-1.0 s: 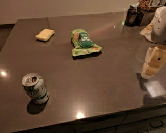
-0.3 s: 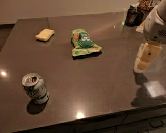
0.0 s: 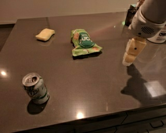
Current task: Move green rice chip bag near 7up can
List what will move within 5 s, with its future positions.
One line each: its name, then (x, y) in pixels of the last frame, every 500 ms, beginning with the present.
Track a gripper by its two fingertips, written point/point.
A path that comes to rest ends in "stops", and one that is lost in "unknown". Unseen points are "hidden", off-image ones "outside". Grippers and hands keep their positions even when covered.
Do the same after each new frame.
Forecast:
green rice chip bag: (84, 43) (84, 43) (84, 43) (84, 43) (84, 43) (84, 43) (83, 42) (82, 42) (81, 43) (77, 49) (73, 54)
robot gripper: (125, 65)/(126, 56) (108, 58)/(111, 50) (95, 55)/(98, 46) (85, 53)/(89, 45) (76, 51)/(80, 43) (76, 50)/(80, 43) (76, 48)/(79, 43) (77, 48)/(79, 44) (79, 49)/(79, 46) (77, 54)/(77, 51) (75, 59)/(74, 55)

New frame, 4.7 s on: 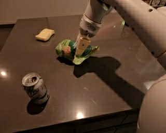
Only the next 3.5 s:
green rice chip bag: (75, 51) (72, 56) (69, 59) (67, 61) (66, 66) (66, 70) (65, 70) (69, 74)
robot gripper: (77, 56)/(76, 52) (74, 60)/(73, 56) (72, 63)/(71, 58) (70, 65)/(70, 61) (69, 70)/(68, 65) (67, 74)/(67, 69) (66, 74)/(66, 69) (67, 78)/(67, 65)

